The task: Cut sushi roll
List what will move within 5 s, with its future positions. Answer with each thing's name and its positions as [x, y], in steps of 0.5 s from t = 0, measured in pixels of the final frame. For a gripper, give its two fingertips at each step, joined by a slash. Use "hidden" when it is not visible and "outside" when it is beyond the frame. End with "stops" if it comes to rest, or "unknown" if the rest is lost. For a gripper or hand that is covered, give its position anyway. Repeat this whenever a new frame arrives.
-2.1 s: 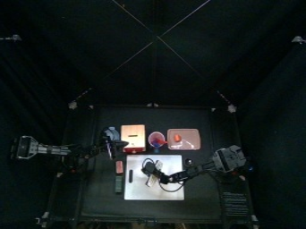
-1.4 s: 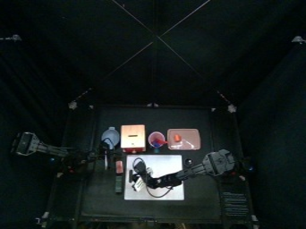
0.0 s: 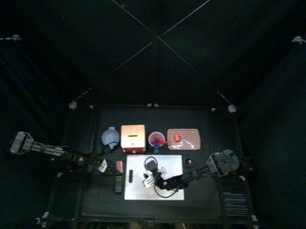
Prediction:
dark green toy sushi roll: [119, 184] [119, 184] [119, 184] [119, 184] [119, 184] [119, 185] [121, 186] [125, 185] [134, 182] [144, 180] [150, 176]
left gripper: [120, 174]/[121, 172] [120, 173]/[122, 167] [119, 173]/[122, 163] [118, 173]/[123, 160] [120, 177]/[126, 162] [122, 179]/[127, 167] [125, 181]/[128, 175] [128, 181]/[130, 178] [135, 178]/[136, 175] [145, 176]/[146, 173] [152, 174]/[152, 170]
right gripper: [144, 175]/[150, 168] [148, 175]/[154, 168] [151, 174]/[158, 167] [154, 174]/[161, 167] [154, 174]/[161, 167] [154, 174]/[161, 167] [154, 174]/[161, 167] [156, 173]/[163, 166] [160, 171]/[166, 164] [164, 171]/[170, 164] [167, 170]/[173, 163]

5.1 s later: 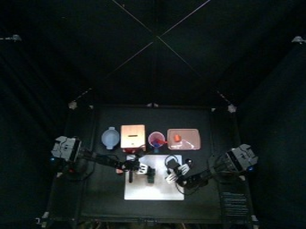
red plastic knife: [161, 142] [161, 142] [161, 142] [161, 142] [161, 142] [161, 142] [161, 142] [161, 141] [160, 140] [159, 136] [158, 134]
blue and red toy pizza cutter: [156, 144] [156, 144] [156, 144] [156, 144] [156, 144] [156, 144] [156, 144] [156, 141] [155, 138] [149, 134] [146, 128]
left gripper: [153, 173]/[153, 170] [153, 173]/[153, 170] [154, 172]/[155, 169] [153, 171]/[152, 166] [148, 167]/[146, 160] [144, 165]/[142, 157] [143, 165]/[141, 157] stops
right gripper: [167, 170]/[173, 163] [167, 170]/[173, 163] [167, 170]/[173, 163] [166, 169]/[171, 162] [164, 163]/[169, 155] [163, 154]/[166, 145] [160, 148]/[162, 140] [159, 145]/[161, 140] [160, 143]/[160, 141] [161, 141]/[161, 139] [162, 139]/[162, 137]

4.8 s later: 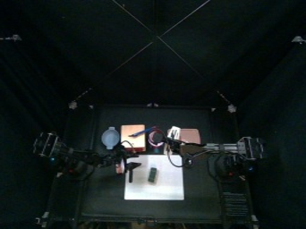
red plastic knife: [158, 133] [158, 135] [157, 139] [157, 158] [162, 164] [162, 164] [161, 167] [161, 168] [161, 168] [160, 170] [159, 171]
blue and red toy pizza cutter: [145, 131] [147, 124] stops
left gripper: [142, 164]/[139, 156] [142, 164]/[139, 156] [140, 164]/[138, 155] [137, 169]/[136, 160] [137, 171]/[137, 162] [138, 169]/[138, 159] [141, 167]/[140, 157] [146, 169]/[145, 158] [149, 169]/[149, 162] [148, 167]/[148, 166] [148, 169]/[148, 167]
right gripper: [162, 140]/[162, 138] [163, 138]/[163, 136] [165, 142]/[166, 141] [166, 160]/[167, 158] [170, 166]/[171, 164] [171, 167]/[172, 165] [169, 171]/[170, 169] [169, 172]/[169, 170] [169, 172]/[169, 170] [168, 173]/[169, 171] [167, 174]/[168, 173]

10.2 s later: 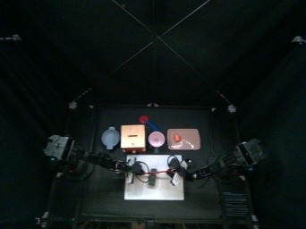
red plastic knife: [157, 173] [157, 174] [157, 175] [157, 174] [157, 176] [156, 177] [156, 178] [156, 178] [156, 177] [156, 179] [156, 182]
left gripper: [145, 174]/[145, 173] [145, 174]/[145, 173] [146, 174]/[146, 172] [146, 173]/[146, 171] [146, 175]/[146, 173] [146, 177]/[146, 175] [146, 177]/[146, 176] [146, 177]/[146, 175] [146, 176]/[146, 175] [146, 178]/[146, 177] [146, 181]/[146, 180]
right gripper: [166, 173]/[168, 169] [164, 176]/[167, 168] [163, 177]/[165, 172] [163, 176]/[164, 174] [163, 178]/[164, 176] [163, 179]/[164, 177] [163, 180]/[164, 178] [164, 179]/[164, 178] [164, 179]/[164, 177] [164, 181]/[164, 179] [163, 183]/[164, 182]

